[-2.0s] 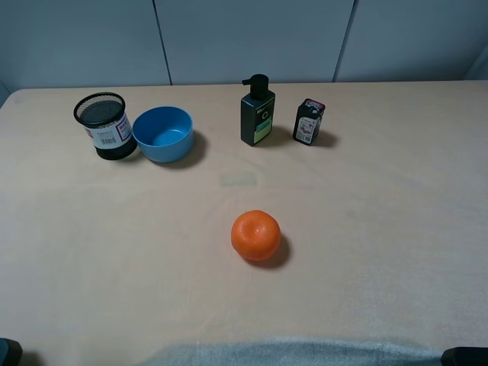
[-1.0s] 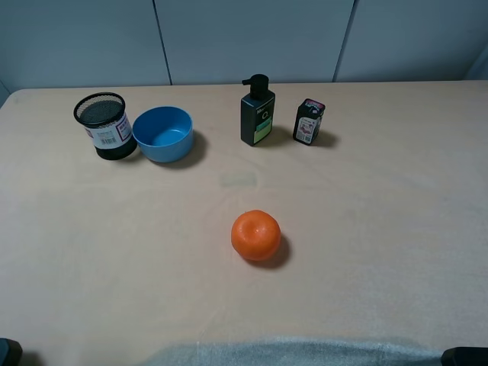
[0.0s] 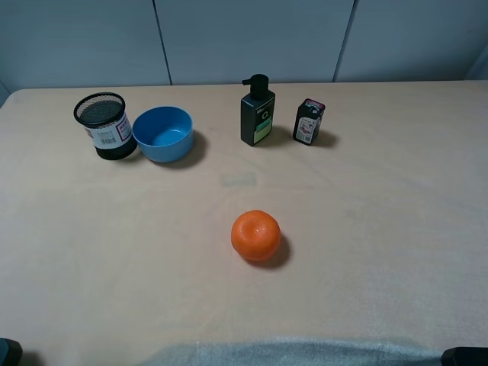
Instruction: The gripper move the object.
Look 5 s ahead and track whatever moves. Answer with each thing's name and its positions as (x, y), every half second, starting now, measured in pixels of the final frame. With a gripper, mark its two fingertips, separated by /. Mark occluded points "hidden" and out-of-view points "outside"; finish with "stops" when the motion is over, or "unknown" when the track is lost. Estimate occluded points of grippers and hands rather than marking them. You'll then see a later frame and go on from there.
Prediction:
black robot gripper: outside outside outside (418, 163)/(414, 149) (326, 198)/(323, 183) (277, 231)/(287, 210) (265, 236)/(290, 206) (248, 240)/(280, 207) (233, 255)/(270, 219) (230, 259)/(268, 221) (228, 257)/(266, 219)

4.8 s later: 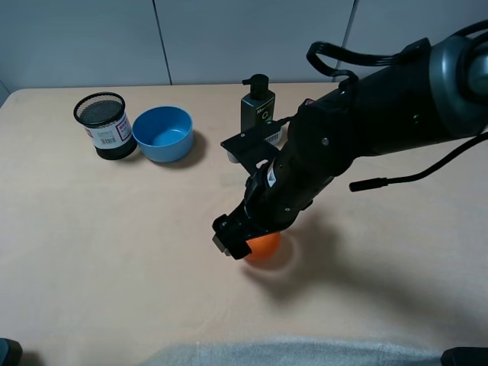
orange fruit: (255, 236) (255, 236) (255, 236) (255, 236) (255, 237) (255, 239) (250, 228) (239, 199) (228, 169) (202, 112) (208, 106)
black robot gripper: (227, 255)/(265, 217) (229, 261)/(268, 222) (225, 260)/(268, 221) (224, 262)/(269, 221) (227, 263)/(269, 223) (232, 263)/(268, 225) (229, 252)/(263, 215) (217, 223)/(253, 186) (205, 194)/(242, 156) (177, 135)/(217, 100) (186, 127)/(223, 95)

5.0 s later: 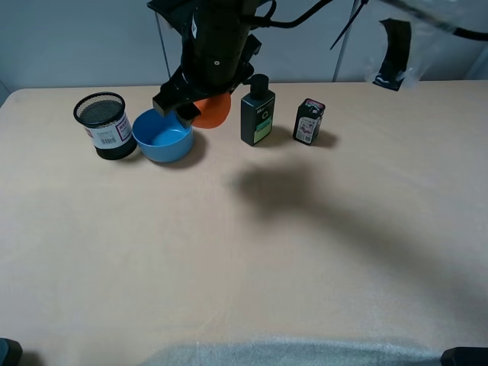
orange fruit: (208, 106) (215, 125) (219, 141) (214, 145) (216, 151) (219, 157) (218, 157) (215, 157) stops
black robot gripper: (186, 127)/(223, 95) (196, 146)/(228, 114) (202, 161)/(232, 130) (198, 164)/(227, 133) (201, 171)/(230, 139) (204, 177)/(232, 143) (203, 176)/(231, 143) (199, 177)/(231, 142) (196, 178)/(231, 141) (195, 171)/(230, 135) (192, 156)/(230, 122)

